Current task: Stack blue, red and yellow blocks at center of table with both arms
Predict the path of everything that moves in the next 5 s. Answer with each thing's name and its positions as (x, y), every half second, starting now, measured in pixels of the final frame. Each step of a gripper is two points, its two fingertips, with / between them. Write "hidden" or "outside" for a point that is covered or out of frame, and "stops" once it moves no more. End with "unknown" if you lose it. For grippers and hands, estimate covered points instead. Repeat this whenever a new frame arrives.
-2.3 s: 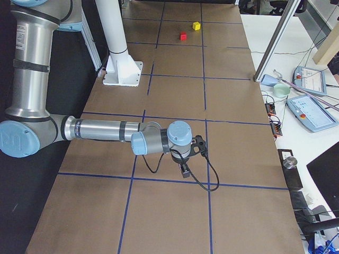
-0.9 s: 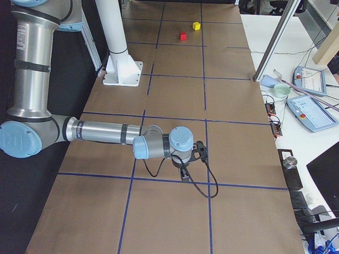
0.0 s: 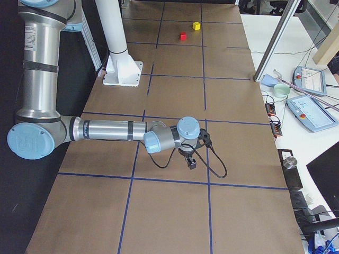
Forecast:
blue block: hidden hidden (181, 143) (181, 143) (181, 143) (182, 137) (183, 131) (185, 94) (185, 74) (183, 73) (181, 74)
robot's right gripper: (182, 150)/(190, 166) (183, 138)/(188, 153) (180, 134)/(184, 148) (178, 135)/(183, 148) (181, 134)/(185, 147) (182, 136)/(184, 146) (186, 118)/(187, 126) (188, 85)/(187, 92) (186, 71)/(185, 76) (185, 72)/(184, 77) (183, 73)/(182, 78)

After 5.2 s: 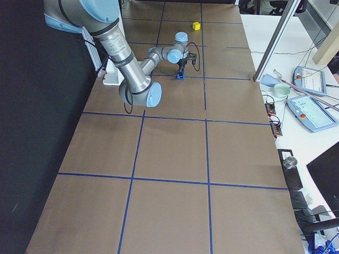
robot's left gripper: outside outside outside (182, 0)/(179, 2) (182, 16)/(181, 19) (182, 30)/(184, 34) (182, 32)/(184, 37) (182, 33)/(184, 38) (181, 35)/(183, 39) (184, 36)/(185, 38) (183, 49)/(182, 52)
robot's right gripper: (182, 73)/(182, 78) (182, 73)/(182, 78) (182, 68)/(182, 76) (186, 60)/(185, 69) (190, 66)/(189, 77) (191, 72)/(191, 84) (191, 73)/(191, 84) (191, 73)/(191, 84) (191, 73)/(191, 85) (191, 72)/(191, 83) (195, 82)/(195, 94)

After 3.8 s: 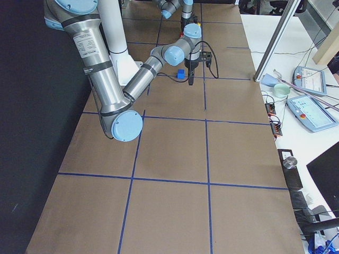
robot's left gripper: (181, 34)/(183, 39) (183, 35)/(183, 38) (183, 44)/(183, 47) (183, 58)/(182, 62) (182, 64)/(182, 68) (180, 67)/(179, 71) stops
robot's right gripper: (191, 73)/(191, 85) (191, 72)/(191, 83) (194, 77)/(194, 89) (194, 90)/(195, 104) (194, 91)/(194, 106) stops

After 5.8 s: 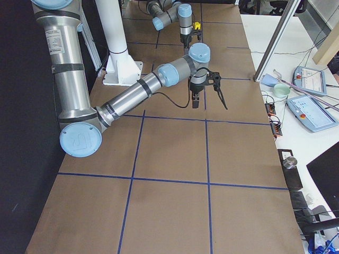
yellow block: (197, 26) (197, 26) (197, 26) (197, 26) (197, 26) (197, 26) (197, 26) (197, 26) (197, 26) (199, 27) (203, 31)
robot's left gripper: (186, 54)/(186, 61) (191, 36)/(190, 42) (192, 21)/(192, 27) (193, 15)/(195, 20) (195, 16)/(198, 19) (193, 20)/(198, 23) (192, 22)/(196, 26) (193, 23)/(197, 27) (194, 23)/(198, 27) (197, 24)/(200, 27) (202, 29)/(204, 31)

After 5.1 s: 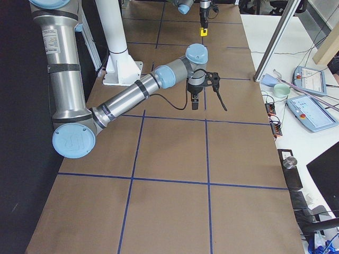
yellow block: (203, 32) (193, 42) (187, 51) (183, 58) (182, 62) stops
robot's left gripper: (202, 30)/(203, 33) (192, 40)/(192, 43) (186, 53)/(187, 57) (182, 58)/(182, 63) (181, 60)/(182, 65) (181, 60)/(181, 65) (182, 58)/(182, 66) (187, 50)/(187, 57) (191, 32)/(190, 38) (194, 11)/(190, 17) outside
robot's right gripper: (194, 94)/(194, 108) (194, 99)/(195, 114) (194, 102)/(195, 117) (194, 102)/(195, 117) (194, 102)/(195, 117) (194, 101)/(195, 116) (194, 102)/(195, 117) (194, 102)/(195, 117) (196, 105)/(198, 120) (193, 123)/(196, 139) (184, 135)/(187, 152)

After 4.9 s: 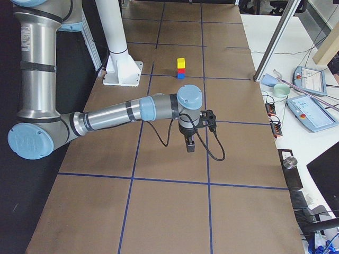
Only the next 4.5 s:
robot's left gripper: outside/(190, 2) outside outside outside stops
robot's right gripper: (185, 133)/(188, 151) (179, 139)/(182, 156) (175, 143)/(178, 161) (174, 149)/(177, 167) (176, 151)/(179, 168) (176, 151)/(179, 169) (177, 151)/(180, 168) (178, 153)/(181, 171) stops

